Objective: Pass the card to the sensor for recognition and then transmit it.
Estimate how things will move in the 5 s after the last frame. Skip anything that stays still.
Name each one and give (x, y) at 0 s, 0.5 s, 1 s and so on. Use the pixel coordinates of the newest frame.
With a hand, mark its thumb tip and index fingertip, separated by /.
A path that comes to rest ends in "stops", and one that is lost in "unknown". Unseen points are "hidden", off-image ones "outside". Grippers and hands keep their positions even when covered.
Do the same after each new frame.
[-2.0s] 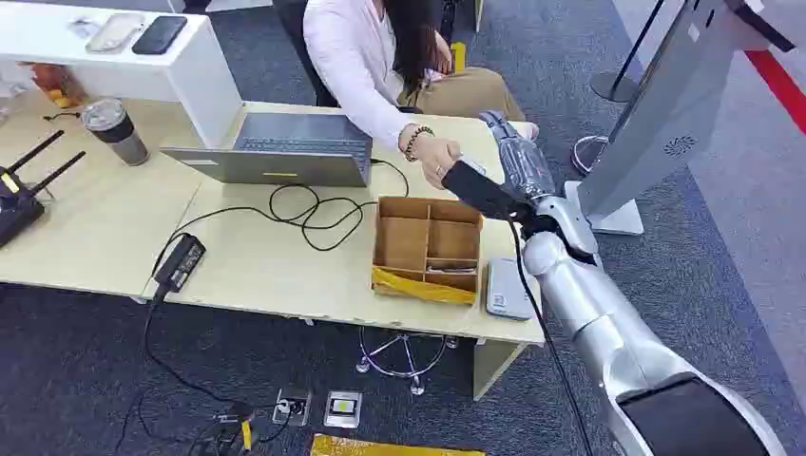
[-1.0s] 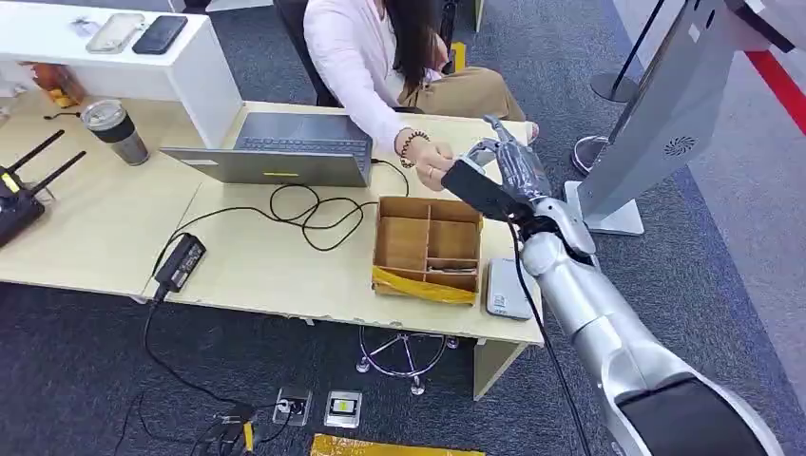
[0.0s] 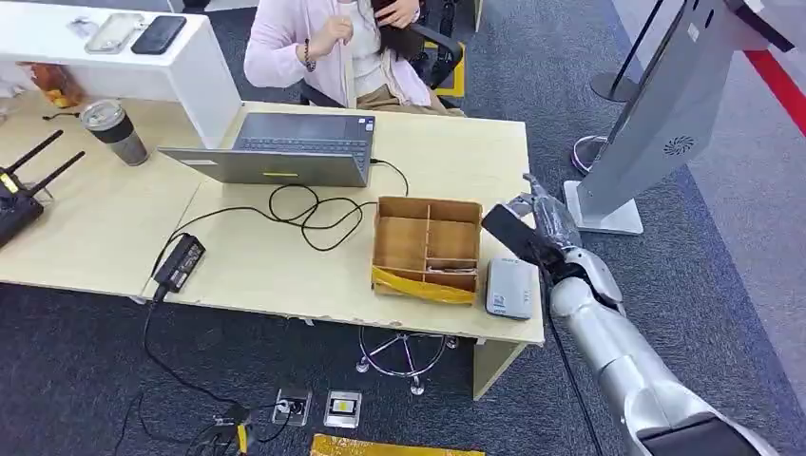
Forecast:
robot hand: (506, 215)/(502, 209) (523, 231)/(519, 226) (523, 247)/(519, 240) (526, 270)/(522, 264) (531, 281)/(528, 275) (536, 255)/(533, 248) (539, 181)/(534, 173) (537, 170)/(533, 162) (533, 162)/(530, 155) (520, 167)/(518, 152) (521, 173)/(528, 124)
human hand on the left: (348, 20)/(351, 29) (354, 37)/(363, 41) (381, 39)/(392, 42) (375, 55)/(378, 67) (364, 83)/(367, 95) (360, 95)/(370, 108) (375, 99)/(386, 112) (439, 113)/(446, 133) (492, 131)/(496, 154) (493, 155)/(500, 172) (448, 131)/(459, 141)
human hand on the right: (378, 13)/(379, 23) (392, 50)/(387, 59) (399, 55)/(395, 64) (420, 50)/(422, 59) (464, 57)/(475, 69) (530, 70)/(544, 73) (534, 71)/(565, 54) (510, 79)/(532, 72) (491, 83)/(506, 84) (493, 76)/(505, 79) (496, 87)/(512, 89)

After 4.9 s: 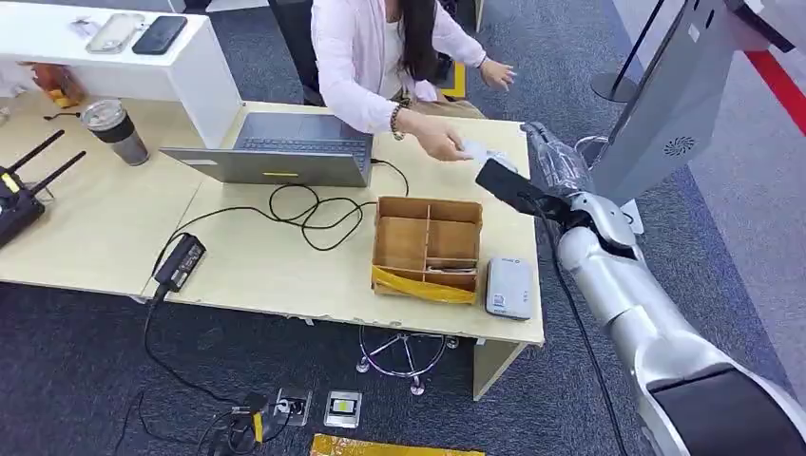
white card: (477, 154) (417, 140) stops
robot hand: (514, 175)/(521, 126) (552, 164)/(554, 118) (560, 184)/(555, 132) (539, 214)/(538, 154) (517, 245)/(521, 176) (492, 266)/(500, 191) (463, 273)/(472, 196) (440, 275)/(445, 202) (423, 277)/(425, 208) (419, 280)/(421, 213) (421, 283)/(423, 217)
human hand on the left: (462, 146)/(474, 157) (392, 71)/(401, 77) outside outside outside (350, 101)/(359, 112) stops
human hand on the right: (495, 86)/(509, 89) (501, 93)/(525, 88) (436, 110)/(448, 115) (432, 110)/(445, 115) stops

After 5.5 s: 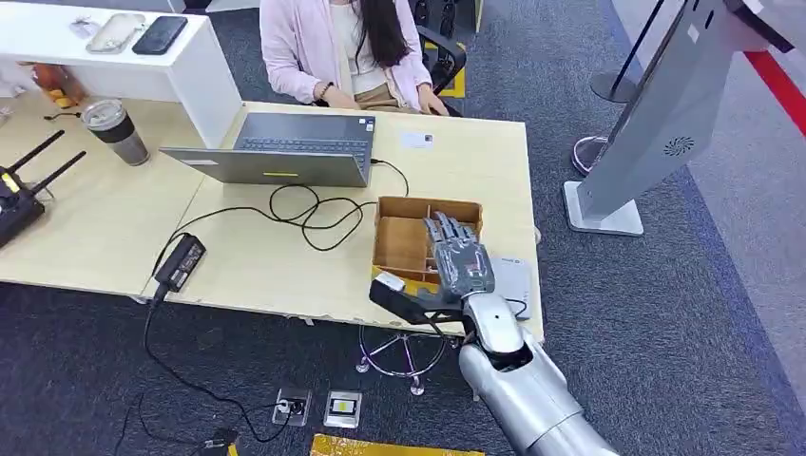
gold card: hidden (451, 267) (451, 267) (451, 267) (451, 267) (451, 267) (451, 267) (450, 268) (450, 269) (450, 243) (453, 177)
robot hand: (423, 285)/(424, 220) (434, 287)/(439, 222) (447, 285)/(454, 221) (450, 289)/(456, 224) (450, 294)/(455, 230) (451, 296)/(456, 231) (453, 287)/(455, 249) (453, 282)/(453, 257) (453, 279)/(450, 262) (454, 251)/(449, 236) (455, 185)/(451, 166)
human hand on the left: (350, 101)/(359, 112) (350, 101)/(359, 112) (350, 101)/(359, 112) (350, 101)/(359, 112) (350, 101)/(359, 112) (350, 101)/(359, 112) (350, 101)/(359, 112) (350, 101)/(359, 112) (350, 101)/(359, 112) (360, 92)/(369, 103) (385, 71)/(393, 82)

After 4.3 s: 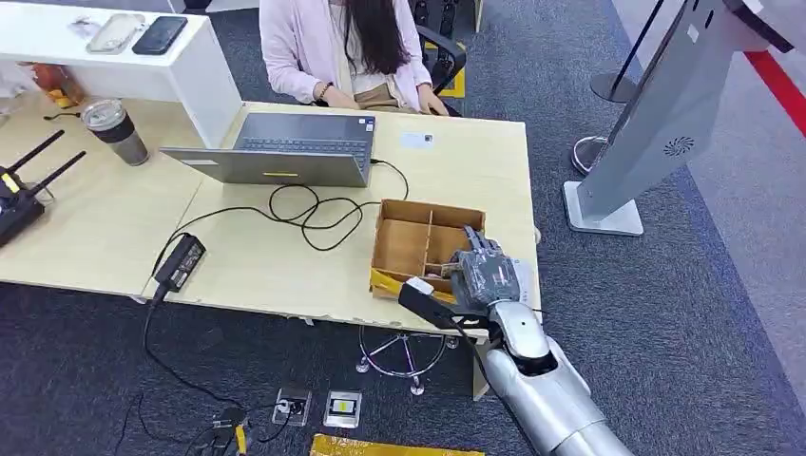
gold card: (450, 270) (452, 204) (453, 151) hidden hidden hidden hidden (393, 149) stops
robot hand: (453, 277)/(448, 265) (455, 211)/(450, 194) (455, 160)/(451, 137) (453, 169)/(447, 133) (451, 177)/(443, 129) (450, 184)/(440, 126) outside outside outside outside outside
human hand on the left: (350, 101)/(359, 112) (375, 80)/(383, 90) (399, 66)/(406, 76) (414, 81)/(420, 94) (430, 95)/(433, 111) (442, 107)/(445, 125) outside outside outside outside (311, 95)/(302, 105)
human hand on the right: (426, 110)/(440, 116) (428, 105)/(443, 111) (431, 102)/(446, 106) (433, 99)/(448, 104) (435, 97)/(450, 101) (436, 96)/(451, 100) (432, 101)/(447, 106) (428, 107)/(443, 113) stops

